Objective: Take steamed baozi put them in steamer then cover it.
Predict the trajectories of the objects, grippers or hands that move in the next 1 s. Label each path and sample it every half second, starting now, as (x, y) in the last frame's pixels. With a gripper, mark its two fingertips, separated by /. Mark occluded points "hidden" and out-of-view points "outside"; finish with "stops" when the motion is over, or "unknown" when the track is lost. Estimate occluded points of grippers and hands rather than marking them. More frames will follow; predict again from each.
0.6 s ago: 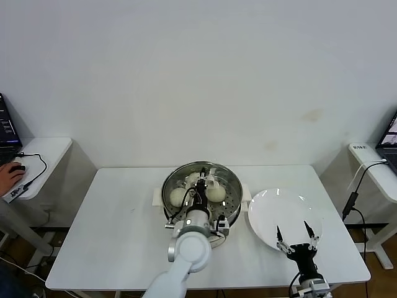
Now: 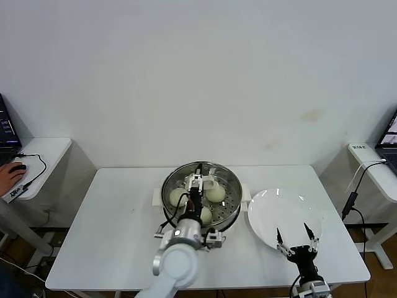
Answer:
robot's left gripper: (202, 164)/(204, 181) (180, 175)/(192, 194) (114, 208)/(145, 217)

